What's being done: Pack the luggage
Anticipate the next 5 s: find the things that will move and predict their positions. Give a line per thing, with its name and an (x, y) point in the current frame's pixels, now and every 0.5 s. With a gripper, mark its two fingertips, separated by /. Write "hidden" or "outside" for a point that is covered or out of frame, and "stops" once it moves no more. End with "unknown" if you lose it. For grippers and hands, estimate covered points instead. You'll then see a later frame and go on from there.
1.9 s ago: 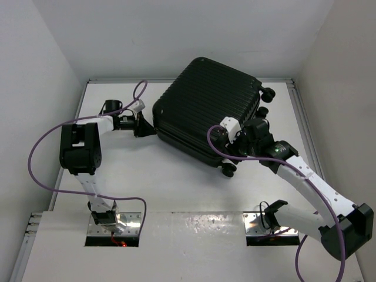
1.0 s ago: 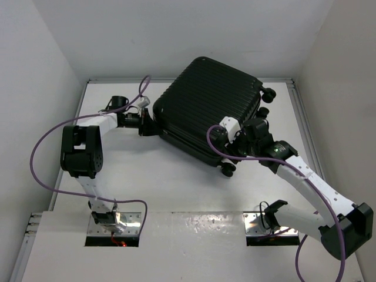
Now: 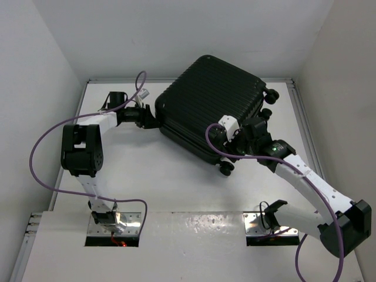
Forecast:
black hard-shell suitcase: (210, 110) (213, 109) (216, 109) (219, 109) (229, 107) (246, 105) (254, 102) (261, 99) (269, 102) (269, 105) (269, 106)
robot's left gripper: (158, 123)/(161, 125) (160, 123)/(162, 124) (162, 119)/(162, 119) (159, 113)/(159, 113) (171, 111)/(171, 111) (195, 97)/(195, 97) (185, 92)/(185, 92) (157, 85)/(162, 92) (164, 86)/(173, 100) (165, 91)/(175, 103) (176, 60)/(189, 69)
robot's right gripper: (224, 152)/(230, 146) (224, 152)/(230, 145) (225, 151)/(231, 145) (233, 152)/(239, 145) (254, 147)/(261, 140) (272, 143)/(279, 137) (281, 140)/(289, 134) (283, 132)/(291, 125) (299, 140)/(307, 133) (281, 140)/(300, 134) (302, 114)/(318, 117)

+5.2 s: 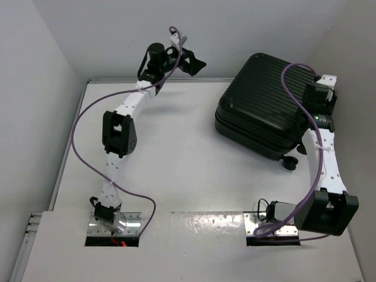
black hard-shell suitcase: (269, 106) (268, 106) (266, 105) (253, 100) (249, 98) (250, 98) (248, 101) (246, 103) (240, 104) (233, 106) (228, 106)
robot's left gripper: (192, 54)/(204, 63) (209, 80)/(218, 89) (211, 106)/(214, 120) (200, 116)/(202, 133) (175, 81)/(185, 94) (187, 82)/(193, 82) (203, 101)/(206, 104) (203, 121)/(204, 126) (210, 144)/(211, 153) (180, 114)/(188, 127) (166, 130)/(176, 141)
robot's right gripper: (316, 114)/(327, 117) (340, 130)/(342, 131) (323, 125)/(324, 125) (300, 103)/(300, 103) (302, 108)/(302, 108) (310, 120)/(310, 120) (303, 114)/(303, 114) (288, 104)/(291, 104) (266, 72)/(276, 67) (233, 66)/(241, 60) (247, 94)/(250, 92)

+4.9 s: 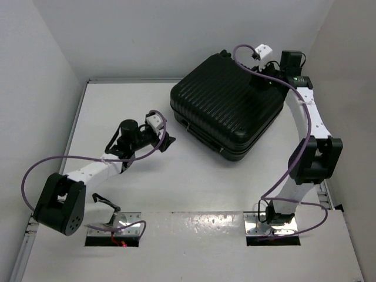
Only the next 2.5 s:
robot's left gripper: (165, 126)/(175, 137) (176, 122)/(184, 130) (190, 123)/(195, 130) (194, 125)/(194, 125) (213, 142)/(213, 142) (224, 150)/(224, 150)
robot's right gripper: (251, 83)/(255, 80) (249, 102)/(251, 100) (248, 103)/(251, 101) (251, 102)/(251, 102) (243, 106)/(243, 106) (242, 107)/(242, 107)

